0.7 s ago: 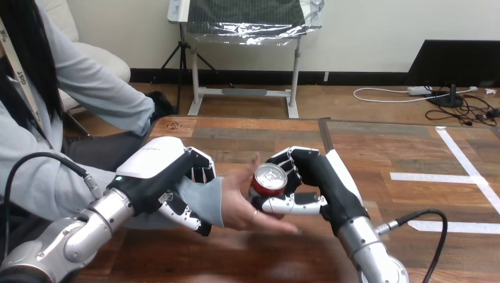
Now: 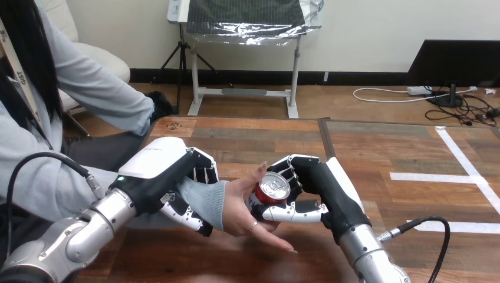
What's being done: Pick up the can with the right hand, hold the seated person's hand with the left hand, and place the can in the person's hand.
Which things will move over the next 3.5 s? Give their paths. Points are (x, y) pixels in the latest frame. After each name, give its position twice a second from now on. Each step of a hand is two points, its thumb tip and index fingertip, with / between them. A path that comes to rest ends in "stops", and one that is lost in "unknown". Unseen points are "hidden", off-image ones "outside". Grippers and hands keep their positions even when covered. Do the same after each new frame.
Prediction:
red soda can: (270, 195) (269, 192) (269, 189) (270, 189) (273, 190) (274, 189) (270, 185) (268, 183)
left robot hand: (208, 233)/(216, 184) (209, 232)/(216, 183) (210, 231)/(217, 181) (212, 230)/(219, 180) (215, 229)/(224, 178) (226, 227)/(239, 169) (233, 223)/(248, 143) (237, 221)/(254, 127)
right robot hand: (253, 210)/(266, 172) (252, 208)/(264, 170) (251, 206)/(263, 167) (252, 205)/(263, 166) (251, 205)/(261, 159) (248, 202)/(263, 142) (252, 192)/(275, 127) (255, 185)/(283, 117)
person's hand: (266, 163)/(296, 252) (263, 160)/(297, 249) (260, 158)/(298, 245) (263, 158)/(300, 244) (268, 163)/(301, 240) (269, 159)/(302, 239) (265, 156)/(301, 227) (262, 154)/(300, 220)

